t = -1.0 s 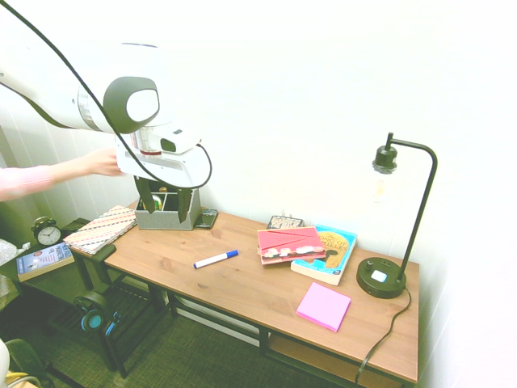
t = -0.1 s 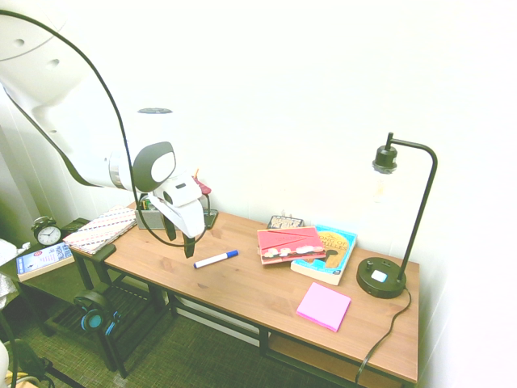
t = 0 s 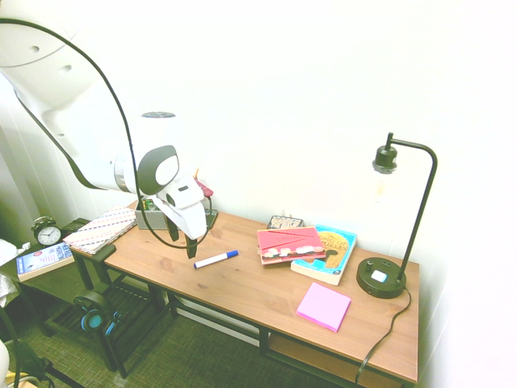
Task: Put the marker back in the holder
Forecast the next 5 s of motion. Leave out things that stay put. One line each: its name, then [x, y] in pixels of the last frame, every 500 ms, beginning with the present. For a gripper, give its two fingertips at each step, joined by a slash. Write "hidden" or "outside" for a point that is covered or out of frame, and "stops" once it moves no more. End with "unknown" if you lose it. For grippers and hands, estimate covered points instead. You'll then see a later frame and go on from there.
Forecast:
white marker with blue cap: [216, 259] [216, 259] [216, 259] [215, 259] [215, 259] [210, 252] [187, 216] [166, 183] hidden hidden hidden
gripper: [191, 254]/[176, 238] [197, 261]/[185, 244] [201, 271]/[189, 254] [198, 268]/[190, 257] [195, 266]/[192, 261] [192, 260]/[191, 259] [159, 192]/[158, 191] [144, 181]/[144, 179] [145, 182]/[144, 180] [153, 187]/[152, 185] [155, 188]/[152, 182]

